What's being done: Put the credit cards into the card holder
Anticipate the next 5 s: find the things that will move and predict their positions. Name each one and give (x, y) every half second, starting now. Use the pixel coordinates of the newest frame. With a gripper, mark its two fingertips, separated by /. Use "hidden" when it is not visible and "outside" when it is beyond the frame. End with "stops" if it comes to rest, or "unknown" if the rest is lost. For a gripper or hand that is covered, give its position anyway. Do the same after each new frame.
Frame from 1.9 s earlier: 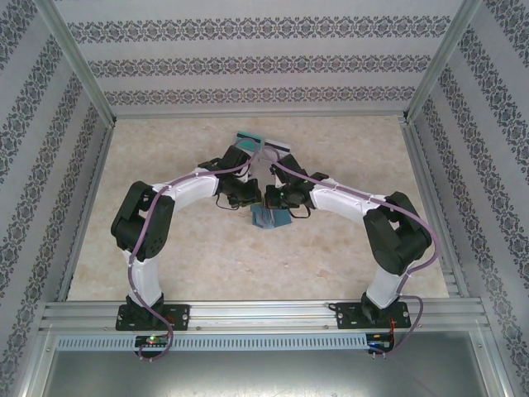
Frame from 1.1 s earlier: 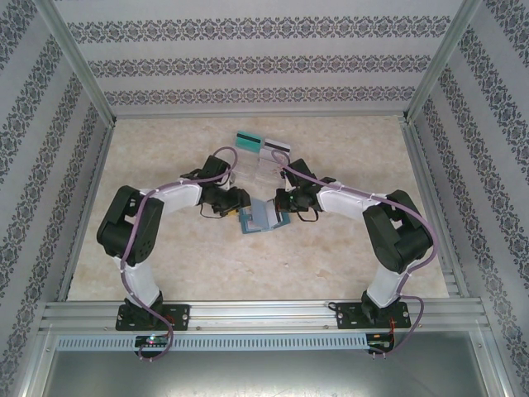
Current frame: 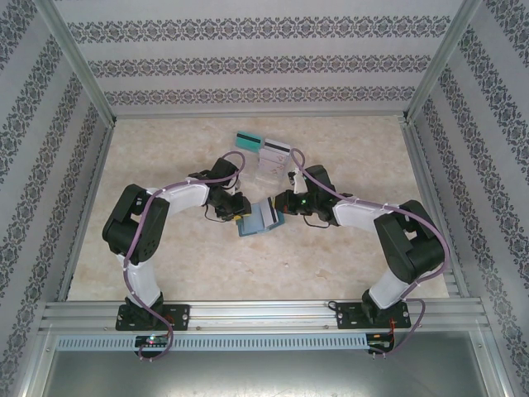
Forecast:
white card with black stripe: (269, 212) (270, 213) (268, 210) (269, 211) (268, 210) (264, 213) (265, 216) (265, 219) (272, 216) (277, 209) (277, 195)
robot's left gripper: (242, 216)/(249, 214) (244, 216)/(248, 215) (245, 215)/(248, 215) (246, 216)/(248, 215) (245, 216)/(248, 215) (246, 216)/(248, 215) (246, 216)/(248, 215) (247, 216)/(248, 215) (248, 216)/(248, 216) (241, 216)/(251, 213) (260, 198)/(267, 193)
robot's right gripper: (274, 203)/(274, 204) (276, 205)/(276, 206) (275, 201)/(275, 201) (274, 203)/(275, 203) (273, 202)/(273, 202) (270, 206)/(270, 206) (274, 207)/(274, 207) (271, 211)/(272, 212) (280, 211)/(281, 212) (283, 203)/(284, 203) (284, 185)/(284, 185)

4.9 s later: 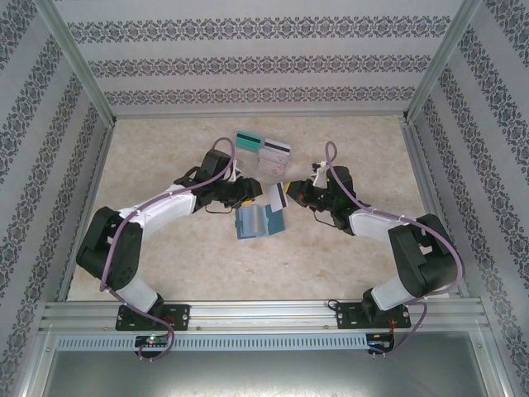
blue card holder: (260, 221) (260, 221) (260, 221) (260, 221) (260, 221) (260, 221) (260, 221) (262, 221) (268, 220) (275, 218) (276, 218)
white card with black stripe: (277, 197) (275, 185) (276, 184) (265, 198) (255, 210) hidden hidden hidden hidden hidden hidden
robot's left gripper: (255, 199)/(263, 194) (271, 190)/(273, 187) (271, 184)/(271, 184) (267, 186)/(269, 183) (234, 214)/(238, 212) (228, 221)/(229, 221) (231, 224)/(231, 224) (231, 222)/(231, 222) (247, 212)/(251, 210) (261, 216)/(264, 215) (257, 217)/(260, 216)
robot's right gripper: (284, 189)/(285, 189) (281, 176)/(282, 176) (280, 177)/(282, 182) (279, 179)/(279, 180) (255, 210)/(256, 210) (251, 219)/(251, 219) (252, 217)/(253, 217) (261, 215)/(262, 215) (271, 213)/(272, 213) (275, 212)/(276, 212) (284, 210)/(285, 210)

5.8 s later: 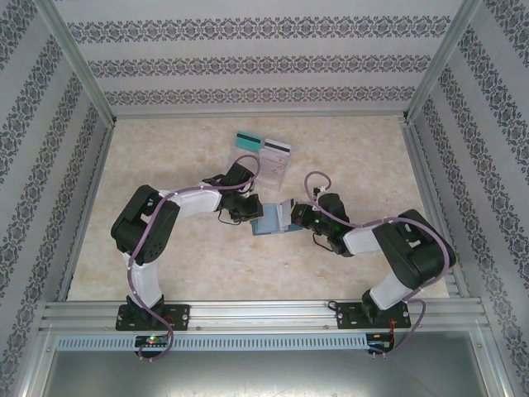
blue card holder: (276, 218) (276, 218) (275, 218) (275, 218) (275, 218) (275, 218) (275, 220) (271, 219) (265, 219) (262, 219) (260, 220)
white card with black stripe: (286, 213) (285, 213) (283, 214) (282, 214) (281, 214) (278, 215) (278, 218) (267, 216) (260, 217) (257, 217) (256, 218)
robot's left gripper: (258, 217)/(260, 216) (257, 217)/(260, 216) (258, 217)/(260, 216) (258, 217)/(260, 217) (258, 217)/(260, 217) (258, 217)/(260, 217) (258, 218)/(260, 217) (255, 216)/(258, 215) (231, 231)/(240, 228) (231, 232)/(234, 232) (232, 233)/(233, 232)
robot's right gripper: (292, 210)/(292, 210) (286, 207)/(286, 207) (284, 212)/(285, 212) (289, 212)/(289, 212) (285, 211)/(285, 211) (283, 214)/(283, 214) (284, 218)/(284, 218) (271, 214)/(271, 214) (268, 215)/(268, 215) (259, 215)/(259, 216) (253, 215)/(254, 215)

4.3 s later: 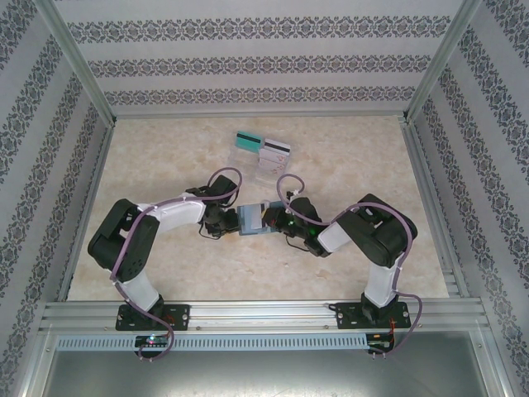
white card with black stripe: (258, 217) (256, 218) (255, 219) (253, 220) (250, 220) (247, 220) (250, 219) stops
robot's left gripper: (231, 232)/(237, 231) (232, 232)/(233, 232) (232, 233)/(233, 232) (232, 233)/(233, 232) (232, 233)/(233, 232) (232, 233)/(233, 232) (232, 231)/(234, 231) (242, 216)/(248, 215) stops
robot's right gripper: (264, 215)/(264, 215) (255, 216)/(256, 216) (253, 218)/(259, 220) (264, 215)/(265, 215) (264, 219)/(264, 219) (256, 219)/(256, 219) (260, 212)/(267, 213) (263, 217)/(271, 217) (263, 192)/(271, 193) (258, 205)/(267, 206) (261, 206)/(262, 206)

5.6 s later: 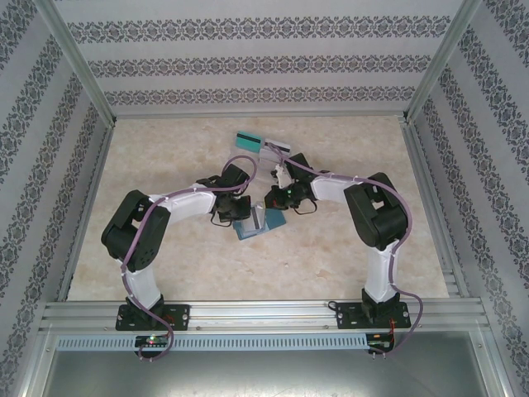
blue card holder: (259, 220) (256, 219) (255, 218) (255, 219) (255, 220) (255, 220) (255, 220) (250, 224) (246, 227) stops
white card with black stripe: (251, 220) (247, 219) (246, 219) (246, 219) (246, 219) (246, 219) (246, 219) (242, 221) stops
robot's right gripper: (266, 206)/(267, 206) (269, 203)/(272, 204) (251, 193)/(258, 193) (251, 203)/(259, 202) (250, 206)/(260, 203) (256, 204)/(264, 201) (252, 205)/(260, 203) (256, 213)/(257, 213) (253, 219)/(260, 218) (254, 217)/(260, 217) (258, 218)/(258, 218)

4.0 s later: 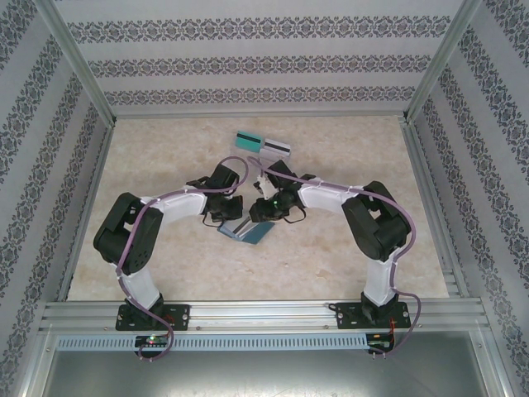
blue card holder: (246, 227) (246, 227) (246, 226) (243, 226) (240, 226) (237, 224) (239, 228) (237, 233) (230, 239) (229, 237) (226, 237)
white card with black stripe: (239, 222) (239, 222) (239, 222) (238, 222) (237, 222) (236, 222) (236, 223) (233, 226) (226, 230) stops
robot's left gripper: (237, 216)/(238, 216) (238, 216)/(238, 216) (238, 216)/(238, 216) (240, 215)/(240, 215) (240, 214)/(241, 214) (240, 215)/(240, 215) (239, 216)/(240, 216) (237, 216)/(239, 216) (224, 216)/(235, 212) (216, 226)/(223, 224) (213, 229)/(218, 227)
robot's right gripper: (253, 219)/(260, 218) (255, 217)/(260, 217) (258, 217)/(258, 217) (258, 224)/(258, 224) (248, 226)/(248, 225) (251, 230)/(256, 226) (238, 236)/(243, 235) (241, 235)/(246, 233) (245, 242)/(250, 240) (243, 239)/(250, 236) (232, 237)/(241, 234)

